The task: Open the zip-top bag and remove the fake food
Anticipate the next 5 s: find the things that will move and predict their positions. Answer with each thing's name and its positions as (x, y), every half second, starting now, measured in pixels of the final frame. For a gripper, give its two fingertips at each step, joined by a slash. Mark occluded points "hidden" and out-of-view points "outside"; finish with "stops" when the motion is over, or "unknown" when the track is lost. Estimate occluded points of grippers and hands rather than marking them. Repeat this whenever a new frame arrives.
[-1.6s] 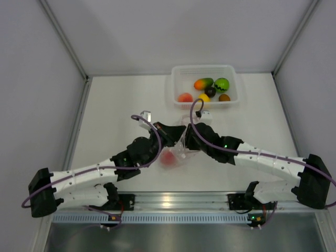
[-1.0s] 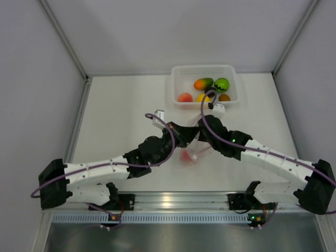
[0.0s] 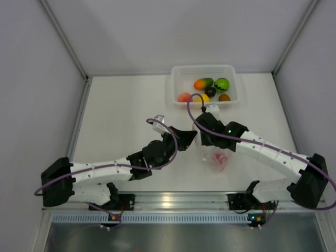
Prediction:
clear zip-top bag: (213, 149) (211, 152) (210, 156) (208, 165) (211, 169) (197, 156) (194, 128) (199, 129) (202, 141) (204, 145) (205, 147)
red fake fruit with green leaf: (220, 159) (212, 166) (203, 172) (202, 179) (205, 185) (190, 170) (187, 139) (196, 141) (197, 151) (200, 156) (201, 157)
robot's left gripper: (196, 131)/(196, 131) (198, 131)/(198, 131) (203, 132)/(203, 132) (202, 139)/(202, 139) (197, 141)/(197, 141) (194, 123)/(194, 123) (190, 113)/(190, 113) (192, 123)/(192, 123) (193, 127)/(193, 127) stops
robot's right gripper: (204, 138)/(209, 138) (214, 146)/(219, 145) (203, 151)/(207, 151) (198, 161)/(202, 160) (199, 169)/(205, 166) (193, 156)/(197, 155) (190, 119)/(194, 119) (189, 121)/(193, 121) (196, 137)/(200, 137) (197, 144)/(203, 143) (203, 142)/(208, 141)

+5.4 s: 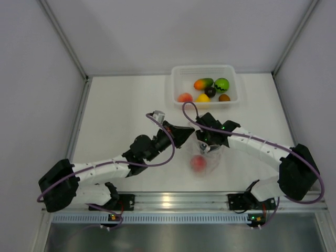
clear zip-top bag: (205, 150) (201, 160) (194, 158) (188, 157) (183, 158) (177, 160) (171, 161) (165, 162) (170, 160) (181, 155) (192, 151)
red fake fruit with green leaf: (198, 163) (194, 174) (185, 171) (178, 163) (170, 165) (163, 165) (158, 161) (153, 157) (159, 158) (168, 158) (182, 157)
robot's left gripper: (194, 128)/(194, 128) (196, 130)/(196, 130) (198, 125)/(198, 125) (202, 131)/(202, 131) (196, 133)/(196, 133) (194, 134)/(194, 134) (193, 135)/(193, 135) (186, 134)/(186, 134) (183, 135)/(183, 135) (190, 137)/(190, 137) (199, 138)/(199, 138)
robot's right gripper: (202, 152)/(207, 150) (195, 163)/(200, 161) (191, 161)/(194, 160) (187, 156)/(191, 157) (179, 156)/(184, 156) (172, 166)/(178, 165) (168, 165)/(174, 165) (162, 161)/(167, 160) (162, 154)/(166, 153) (169, 149)/(173, 149) (203, 137)/(207, 137)

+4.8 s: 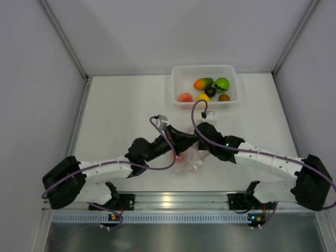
clear zip-top bag: (190, 151) (194, 152) (199, 152) (199, 155) (198, 160) (193, 164) (188, 168) (183, 171) (186, 167) (192, 159) (201, 153)
red fake fruit with green leaf: (178, 156) (187, 159) (195, 161) (195, 166) (190, 171) (185, 175) (180, 179) (175, 182) (175, 174) (180, 169) (196, 163)
robot's left gripper: (199, 137)/(199, 137) (190, 138)/(190, 138) (184, 138)/(184, 138) (185, 138)/(185, 138) (183, 142)/(183, 142) (183, 143)/(183, 143) (182, 143)/(182, 143) (180, 141)/(180, 141) (190, 139)/(190, 139) (204, 138)/(204, 138) (210, 127)/(210, 127)
robot's right gripper: (191, 140)/(195, 140) (202, 141)/(207, 140) (197, 150)/(202, 148) (198, 154)/(203, 151) (195, 165)/(201, 162) (188, 171)/(194, 167) (185, 177)/(192, 172) (180, 176)/(185, 173) (183, 165)/(185, 165) (186, 150)/(188, 150) (208, 136)/(209, 136)

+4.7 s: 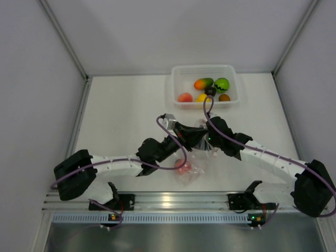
clear zip-top bag: (195, 155) (204, 152) (212, 148) (217, 151) (214, 149) (206, 145) (201, 145) (203, 147) (205, 148) (206, 152) (207, 155)
red fake fruit with green leaf: (183, 166) (202, 161) (222, 156) (229, 159) (224, 160) (212, 151) (198, 150) (202, 151) (208, 152) (208, 157) (210, 161)
robot's left gripper: (208, 129)/(208, 129) (202, 133)/(202, 133) (194, 145)/(194, 145) (197, 147)/(197, 147) (194, 142)/(194, 142) (191, 134)/(191, 134) (187, 131)/(187, 131) (188, 135)/(188, 135) stops
robot's right gripper: (191, 145)/(192, 145) (218, 132)/(219, 132) (216, 138)/(217, 138) (220, 147)/(224, 147) (215, 153)/(217, 152) (194, 137)/(195, 137) (191, 140)/(192, 140) (195, 144)/(198, 143) (202, 143)/(206, 142) (203, 147)/(210, 146) (202, 153)/(211, 150)

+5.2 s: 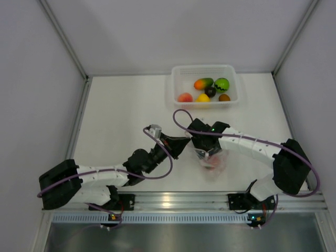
clear zip-top bag: (208, 155) (210, 160) (210, 160) (207, 157) (192, 147) (194, 153) (200, 155) stops
red fake fruit with green leaf: (212, 162) (215, 168) (215, 170) (210, 169) (194, 158) (199, 161) (206, 164) (210, 166) (209, 166) (208, 164) (206, 163)
robot's left gripper: (189, 138)/(189, 138) (190, 139)/(190, 139) (190, 140)/(190, 140) (190, 140)/(190, 140) (174, 118)/(174, 118) (182, 134)/(182, 134) (186, 137)/(186, 137) (176, 133)/(176, 133) (177, 138)/(177, 138) (177, 139)/(177, 139) (175, 136)/(175, 136)
robot's right gripper: (203, 157)/(213, 153) (208, 162)/(217, 158) (205, 167)/(221, 159) (207, 170)/(220, 162) (179, 146)/(192, 140) (189, 162)/(201, 155) (196, 165)/(207, 156) (201, 166)/(211, 157) (201, 167)/(211, 158) (202, 170)/(212, 161) (200, 165)/(208, 157)

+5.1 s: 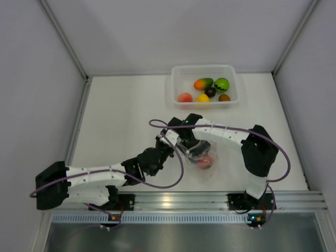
clear zip-top bag: (200, 155) (199, 152) (198, 149) (199, 146) (201, 141) (203, 136) (203, 132) (204, 129) (204, 129) (205, 129) (209, 130)
red fake fruit with green leaf: (205, 162) (202, 155) (199, 149) (198, 145) (197, 142) (195, 138) (195, 137) hidden hidden hidden hidden
robot's left gripper: (176, 134)/(176, 134) (180, 130)/(180, 130) (184, 131)/(184, 131) (176, 129)/(176, 129) (184, 136)/(184, 136) (189, 140)/(189, 140) (190, 138)/(190, 138) (192, 139)/(192, 139) (192, 139)/(192, 139) (194, 139)/(194, 139) (195, 141)/(195, 141)
robot's right gripper: (197, 162)/(206, 154) (188, 152)/(199, 146) (186, 143)/(198, 140) (192, 142)/(204, 139) (191, 136)/(204, 133) (189, 134)/(201, 132) (189, 131)/(201, 130) (188, 133)/(200, 131) (189, 131)/(202, 129) (190, 131)/(202, 129) (194, 130)/(206, 129)

